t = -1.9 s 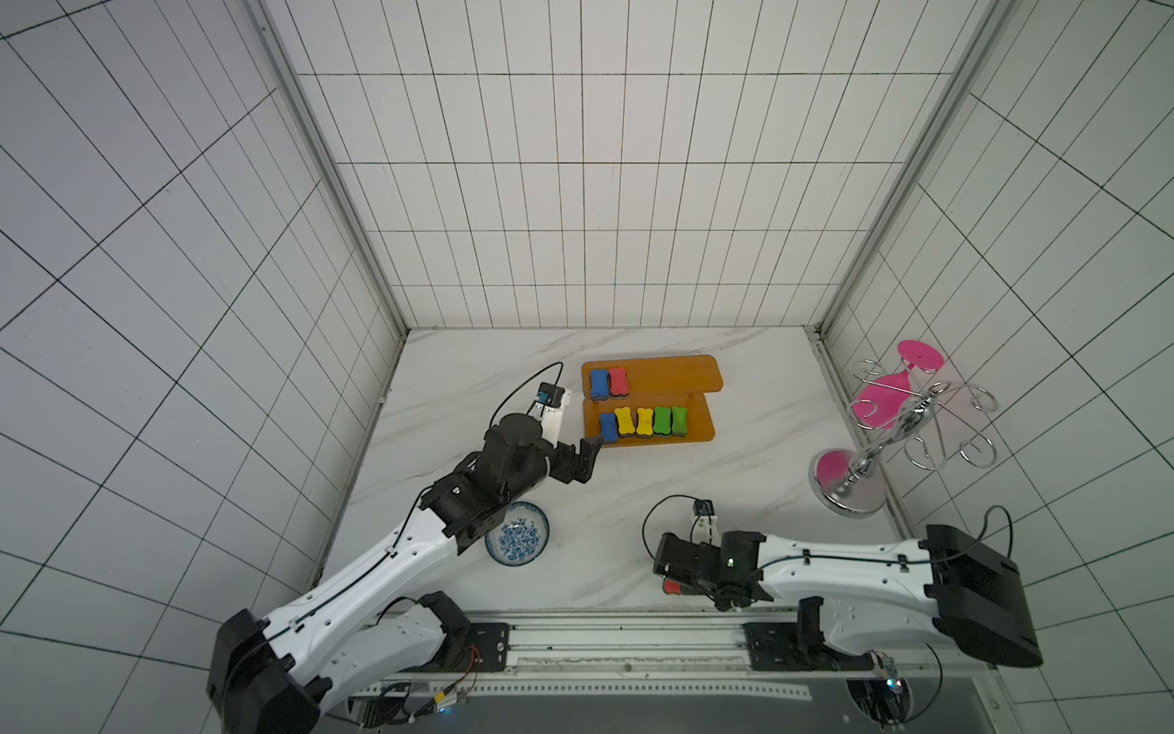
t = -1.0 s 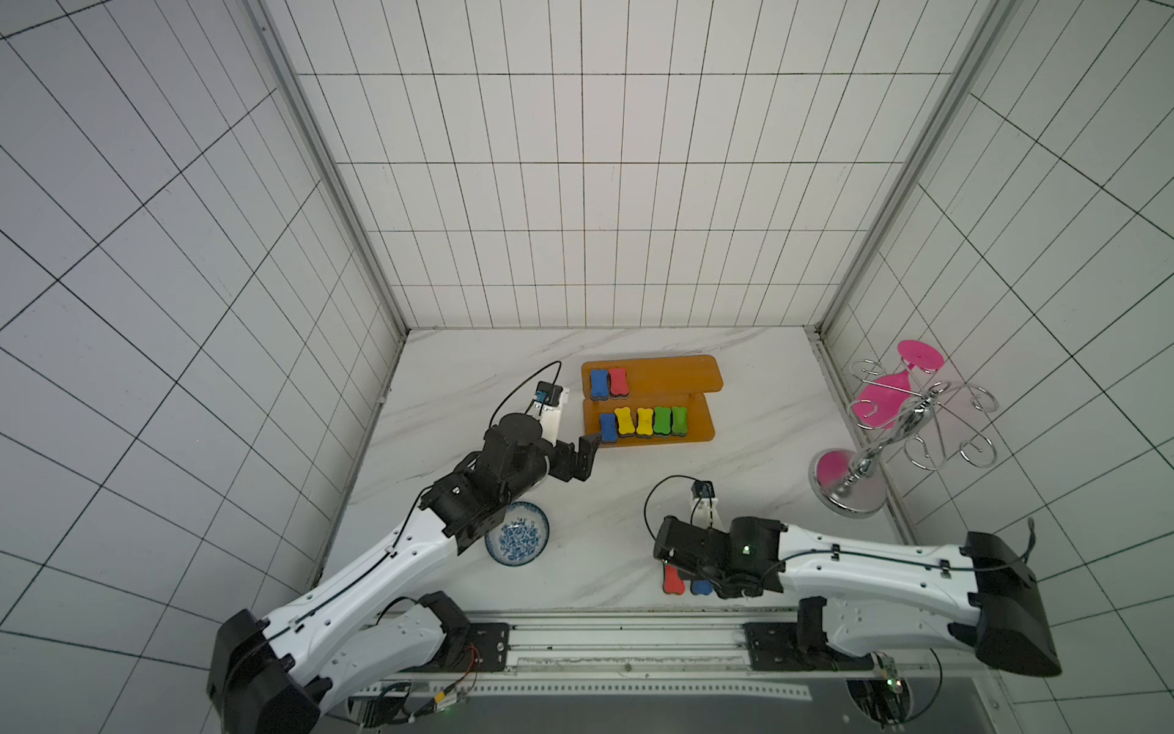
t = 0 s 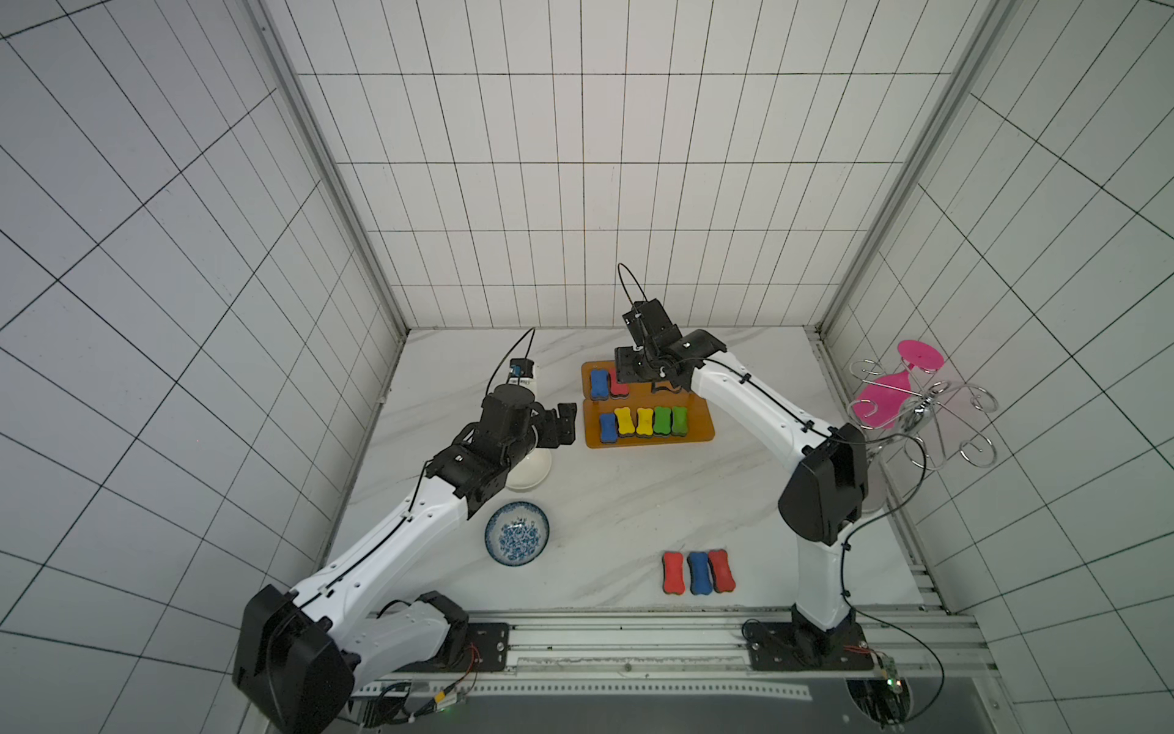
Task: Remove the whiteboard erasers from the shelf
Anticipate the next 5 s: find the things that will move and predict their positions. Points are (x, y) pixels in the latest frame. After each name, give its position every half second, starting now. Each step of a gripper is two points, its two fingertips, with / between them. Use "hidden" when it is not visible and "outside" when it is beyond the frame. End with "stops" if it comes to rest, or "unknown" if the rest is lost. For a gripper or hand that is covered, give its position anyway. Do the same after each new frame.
red eraser: (618, 382) (618, 382) (618, 382) hidden hidden hidden hidden hidden hidden (648, 571) (649, 571)
robot's left gripper: (530, 407)/(574, 407) (527, 406)/(571, 406) (527, 406)/(571, 406) (526, 405)/(571, 405) (521, 413)/(566, 413) (524, 426)/(569, 428) stops
robot's right gripper: (619, 365)/(646, 363) (612, 373)/(639, 370) (613, 377)/(637, 375) (623, 379)/(642, 377) (634, 390)/(649, 390) (642, 523)/(657, 523) (643, 549)/(658, 550) (638, 559)/(654, 561) (638, 562)/(657, 565) (640, 568)/(662, 570) (638, 557)/(661, 556)

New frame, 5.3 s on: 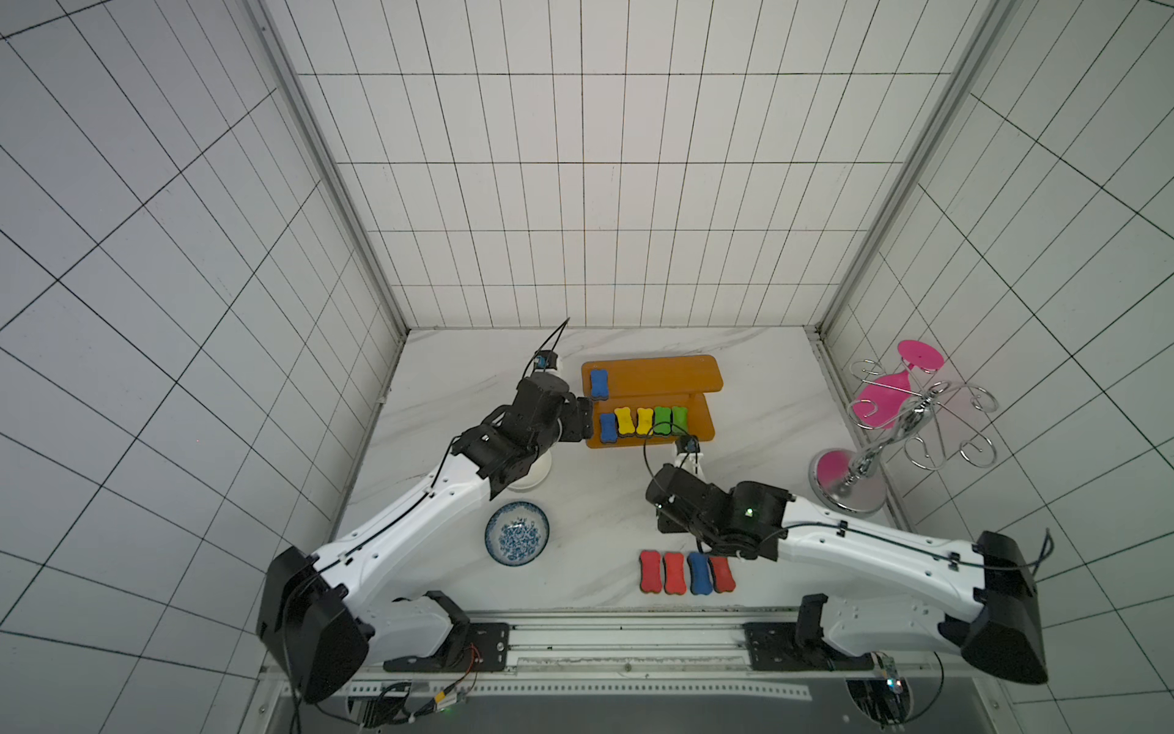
blue eraser: (600, 384) (600, 384) (600, 384) (600, 384) (600, 384) (600, 384) (601, 385) (607, 437) (616, 540) (629, 570) (627, 574)
robot's left gripper: (551, 405)/(590, 404) (584, 368)/(620, 364) (585, 374)/(615, 372) (581, 364)/(618, 363) (584, 378)/(614, 376) (590, 381)/(611, 379) (594, 380)/(608, 379) (599, 412)/(613, 412) (610, 541)/(624, 543) (627, 563)/(641, 563) (617, 567)/(637, 567)
robot's right gripper: (659, 499)/(681, 498) (683, 451)/(703, 450) (680, 450)/(699, 449) (677, 452)/(696, 451) (677, 452)/(696, 452) (677, 452)/(695, 452) (678, 453)/(696, 453) (689, 445)/(707, 446) (714, 466)/(731, 468) (729, 474)/(745, 477) (729, 476)/(746, 478)

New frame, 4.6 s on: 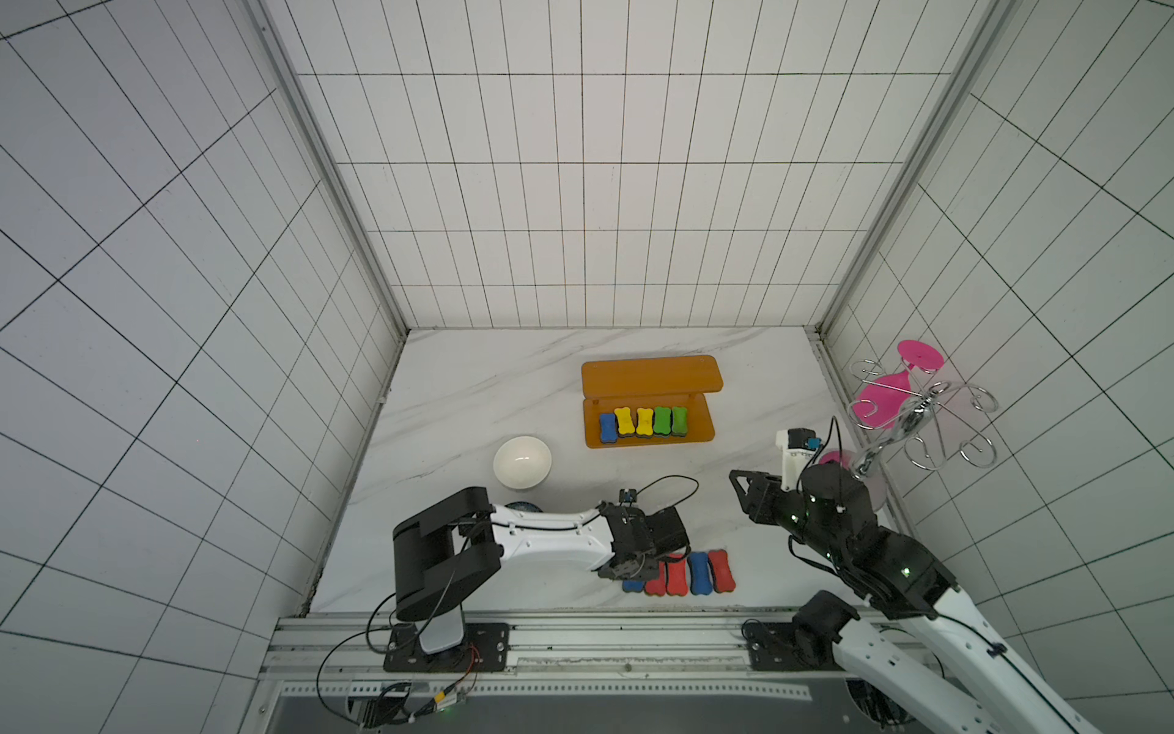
orange wooden shelf: (651, 400) (651, 400) (651, 400) (651, 400) (651, 400) (643, 397) (629, 395) stops
green eraser: (679, 420) (679, 420) (679, 420) (679, 420) (679, 420) (674, 409) (662, 401) stops
robot's left gripper: (626, 565)/(640, 565) (612, 567)/(634, 567) (613, 544)/(641, 546) (578, 402)/(618, 397) (574, 365)/(607, 354) (585, 377)/(615, 367) (557, 369)/(587, 356) (558, 370)/(588, 355) (560, 395)/(587, 378) (570, 394)/(596, 377) (571, 394)/(596, 377)
robot's right gripper: (729, 475)/(746, 477) (728, 476)/(744, 478) (720, 472)/(738, 474) (708, 397)/(727, 400) (711, 361)/(730, 368) (692, 345)/(700, 348) (676, 326)/(684, 329) (695, 343)/(703, 347) (680, 397)/(686, 401) (672, 399)/(679, 403) (668, 391)/(675, 396)

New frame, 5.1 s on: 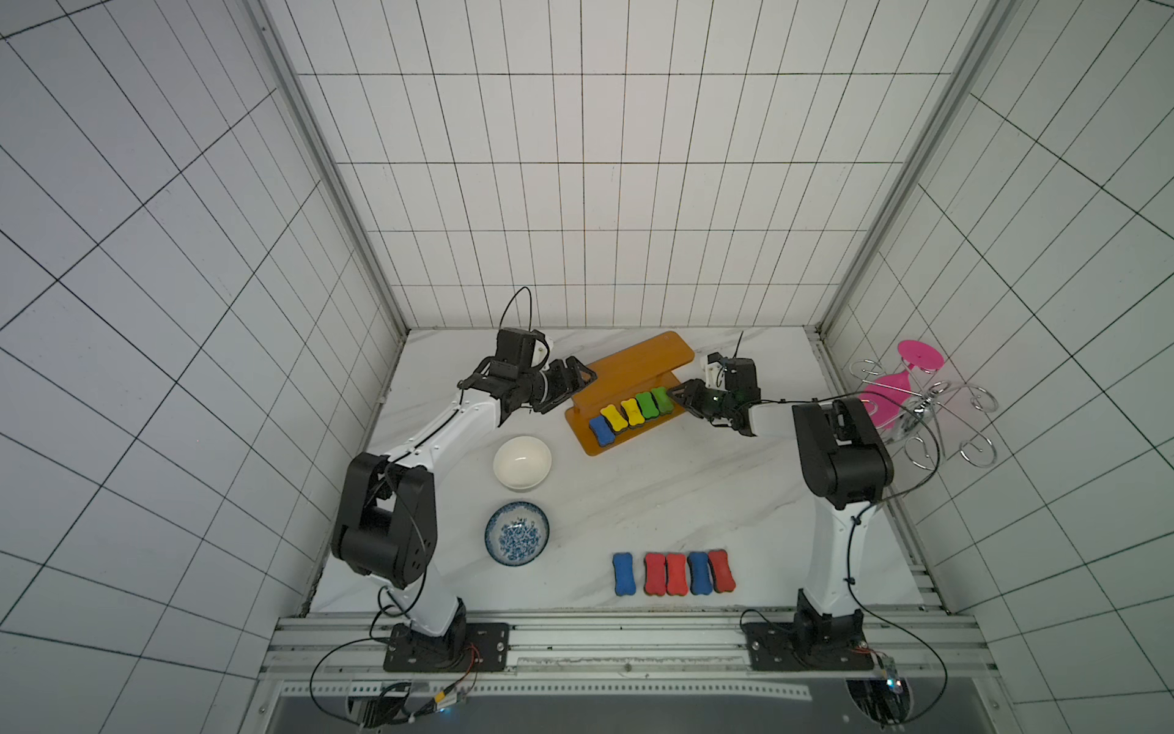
green eraser: (662, 400) (662, 400) (662, 400) (673, 401) (692, 446) (703, 503) (708, 523) stops
robot's right gripper: (667, 391)/(674, 396) (663, 395)/(669, 399) (667, 394)/(668, 395) (677, 394)/(678, 394) (698, 443)/(699, 444) (708, 499)/(709, 499) (715, 520)/(716, 521) (715, 522)/(717, 523) (713, 517)/(721, 519) (667, 429)/(674, 432) (659, 405)/(666, 409)

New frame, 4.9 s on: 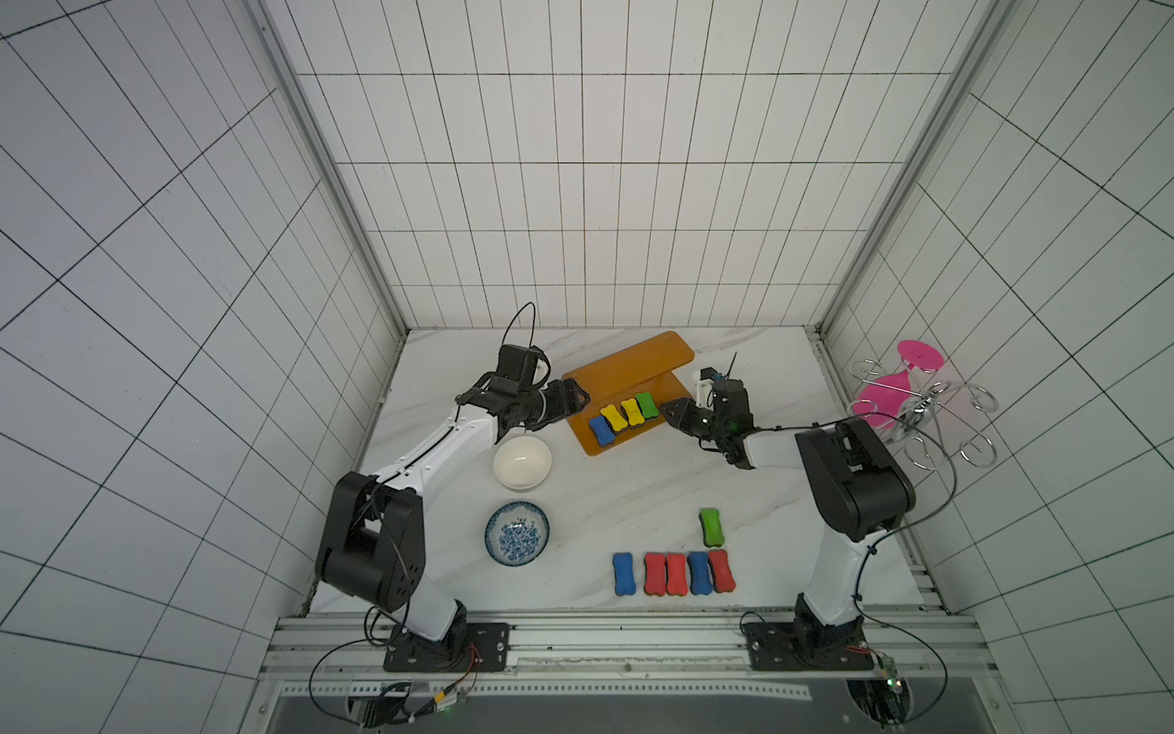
green eraser: (646, 406) (646, 406) (646, 406) (650, 408) (654, 412) (655, 413) (659, 414) (668, 430) (677, 477) (686, 516) (692, 527)
robot's right gripper: (660, 406)/(667, 409) (654, 399)/(661, 403) (651, 401)/(657, 404) (653, 403)/(658, 405) (661, 405)/(669, 408) (657, 405)/(665, 408) (663, 405)/(664, 406) (676, 407)/(677, 408) (688, 457)/(689, 458) (691, 509)/(692, 510) (700, 522)/(702, 523)

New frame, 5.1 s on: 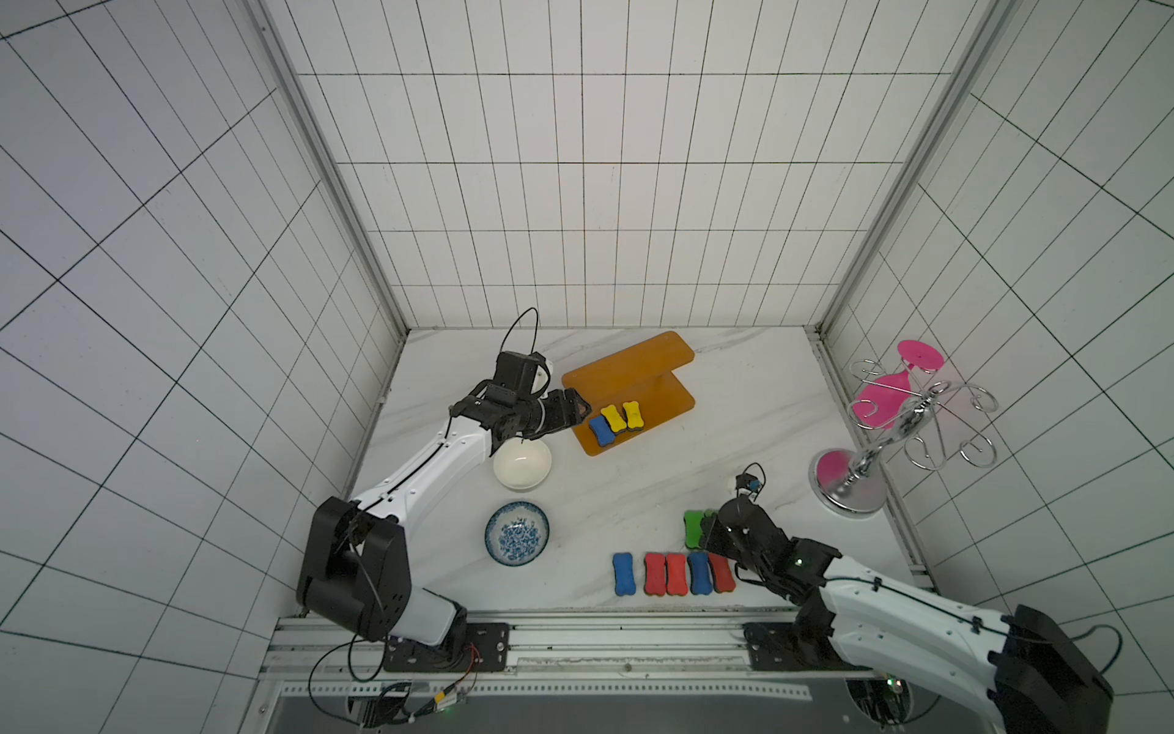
yellow eraser: (633, 415) (633, 415) (633, 415) (633, 415) (633, 415) (633, 415) (633, 415) (633, 415) (631, 415) (644, 415) (658, 431)
robot's right gripper: (702, 523)/(704, 523) (701, 523)/(708, 525) (708, 515)/(716, 517) (715, 523)/(727, 527) (715, 521)/(727, 526) (664, 430)/(673, 434) (647, 403)/(655, 408) (636, 404)/(644, 409) (633, 407)/(641, 410) (649, 408)/(650, 408) (664, 425)/(665, 426)

